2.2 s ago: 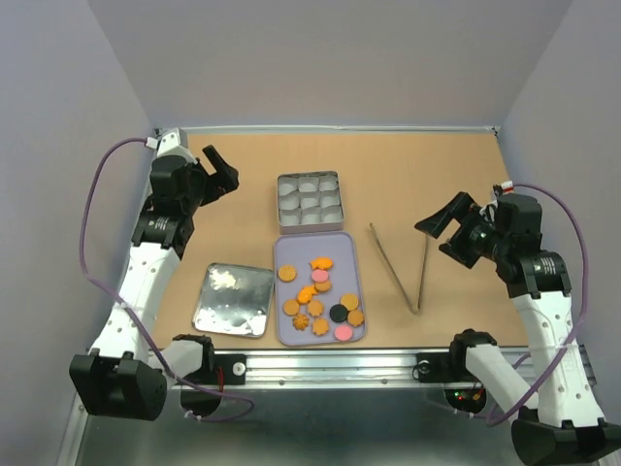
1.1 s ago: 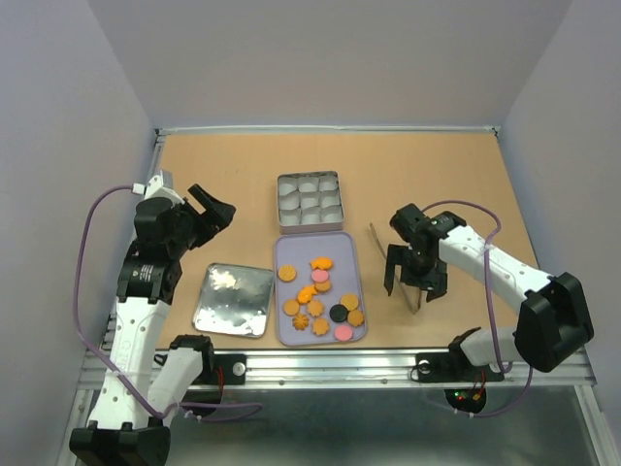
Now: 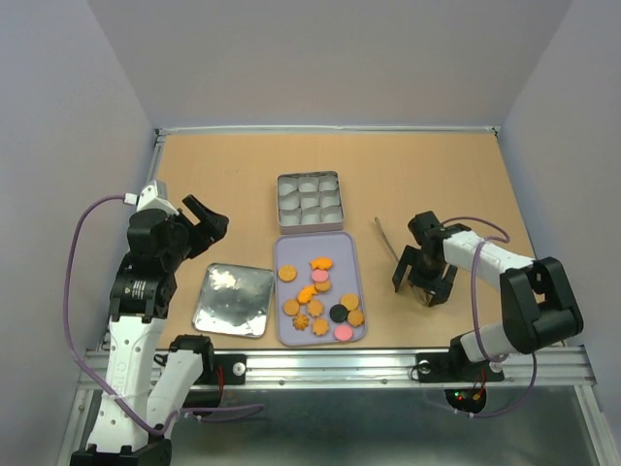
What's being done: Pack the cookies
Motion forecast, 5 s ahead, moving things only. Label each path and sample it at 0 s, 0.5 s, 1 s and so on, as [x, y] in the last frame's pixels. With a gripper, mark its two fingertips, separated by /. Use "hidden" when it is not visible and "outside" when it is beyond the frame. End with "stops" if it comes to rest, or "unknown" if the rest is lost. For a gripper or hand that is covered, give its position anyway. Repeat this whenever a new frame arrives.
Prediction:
metal tongs: [412, 264] [407, 257] [402, 244] [400, 237] [401, 233] [394, 226] [361, 248] [352, 274] [343, 285] [335, 281] [331, 272]
robot's left gripper: [201, 234]/[225, 218] [198, 235]/[223, 220] [198, 236]/[223, 221] [199, 239]/[224, 224] [197, 242]/[222, 228] [199, 232]/[224, 219] [220, 219]/[244, 209] [223, 221]/[247, 212] [221, 227]/[245, 218] stops
robot's right gripper: [397, 289]/[427, 303] [391, 276]/[421, 284] [387, 260]/[417, 263] [389, 244]/[414, 245] [399, 244]/[399, 244] [392, 236]/[392, 236] [355, 267]/[356, 268] [352, 298]/[358, 298] [339, 299]/[350, 298] [337, 295]/[348, 293] [329, 279]/[341, 278]

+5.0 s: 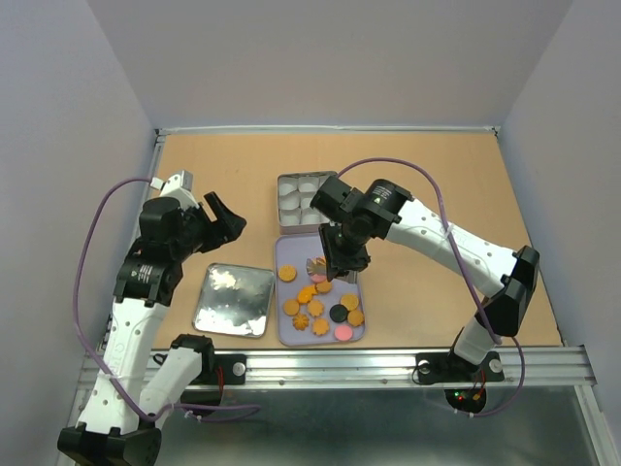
metal tongs: [331, 272] [332, 264] [333, 267] [332, 270] [331, 272] [327, 271] [315, 251] [322, 205] [335, 178] stops
orange fish-shaped cookie: [321, 263] [321, 263] [323, 262] hidden hidden hidden [297, 236] [312, 202] [326, 177] stops
robot's left gripper: [219, 230]/[244, 221] [220, 229]/[244, 220] [216, 233]/[241, 223] [213, 234]/[238, 224] [214, 237]/[239, 228] [215, 235]/[239, 226] [214, 238]/[239, 228] [208, 242]/[234, 231] [203, 244]/[229, 233] stops
robot's right gripper: [329, 279]/[341, 278] [333, 269]/[351, 267] [334, 276]/[352, 272] [330, 281]/[348, 276] [331, 284]/[346, 279] [329, 286]/[342, 282] [318, 265]/[331, 262] [317, 204]/[331, 203] [346, 178]/[359, 179] [337, 182]/[349, 182] [333, 183]/[349, 183]

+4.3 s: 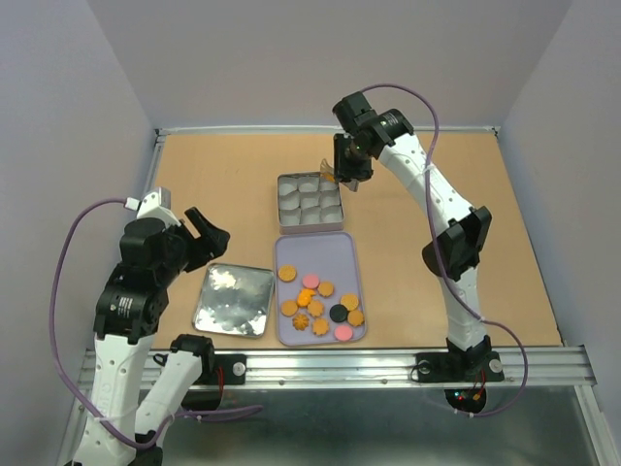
metal tongs: [339, 175] [336, 175] [334, 176] [337, 175] [320, 223] [335, 269] [335, 286] [313, 284] [304, 284] [302, 286] [302, 293]
robot's left gripper: [202, 245]/[228, 234] [202, 243]/[228, 231] [202, 241]/[228, 230] [203, 237]/[229, 226] [208, 238]/[234, 228] [203, 226]/[233, 212] [178, 238]/[210, 222] [180, 243]/[214, 231] [178, 246]/[214, 237] stops
robot's right gripper: [339, 180]/[351, 181] [334, 184]/[348, 184] [332, 182]/[349, 182] [334, 183]/[350, 183] [320, 229]/[337, 227] [336, 276]/[352, 272] [337, 296]/[352, 291] [311, 291]/[326, 285] [302, 293]/[317, 286] [303, 298]/[318, 291] [305, 306]/[320, 299]

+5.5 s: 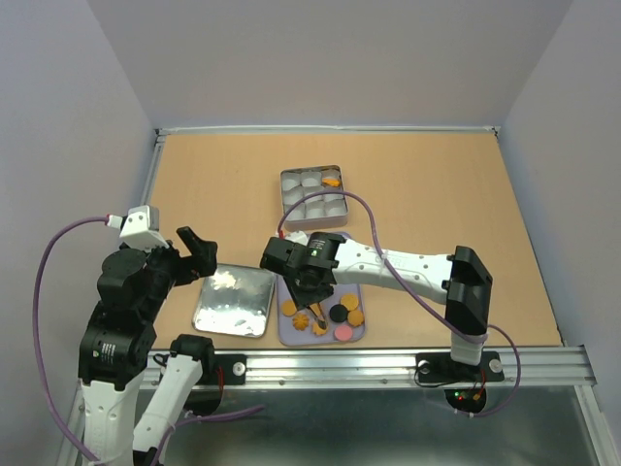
metal tongs: [303, 292] [301, 273] [312, 223] [321, 183] [317, 181] [313, 179] [339, 192] [332, 254] [321, 288] [319, 297] [302, 272]
robot's right gripper: [304, 305]/[316, 299] [303, 286]/[315, 281] [309, 205]/[320, 204] [322, 190]/[333, 190] [316, 188]/[326, 188] [311, 187]/[328, 187] [332, 192]/[349, 192] [329, 284]/[345, 281] [320, 295]/[337, 292] [318, 309]/[330, 307] [299, 285]/[311, 282]

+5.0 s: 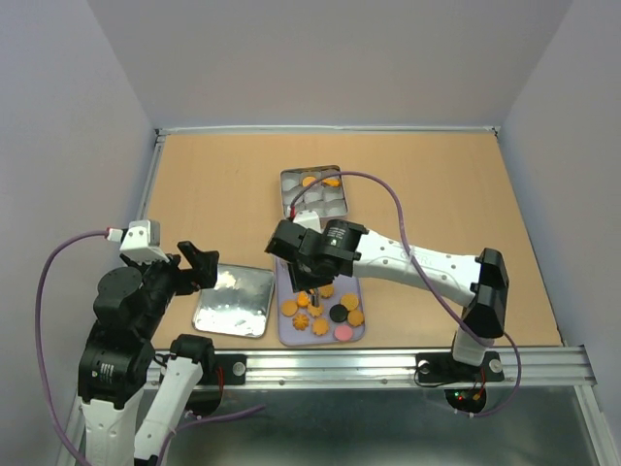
metal tongs: [302, 272] [289, 197] [294, 192] [298, 186] [299, 181] [320, 203] [340, 252] [338, 305] [339, 310] [332, 296] [314, 237]
robot's right gripper: [299, 285]/[311, 282] [286, 209]/[297, 208] [299, 194]/[310, 193] [298, 193]/[309, 193] [292, 189]/[308, 189] [310, 185]/[326, 186] [345, 274]/[361, 273] [334, 314]/[350, 313] [335, 320]/[350, 318] [330, 309]/[342, 308] [308, 235]/[320, 234]

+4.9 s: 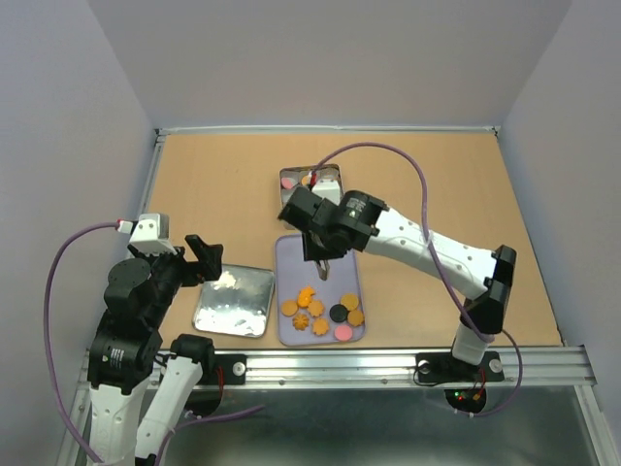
metal tongs: [315, 247] [307, 201] [302, 204] [302, 193] [301, 193] [308, 186] [311, 233] [315, 279] [314, 307] [306, 300] [310, 232]
robot's right gripper: [312, 253]/[323, 252] [303, 209]/[313, 208] [298, 212]/[308, 211] [298, 204]/[312, 204] [296, 204]/[312, 203] [305, 196]/[321, 196] [322, 276]/[339, 274] [309, 316]/[326, 313] [313, 319]/[330, 317] [304, 316]/[315, 314] [303, 237]/[314, 237]

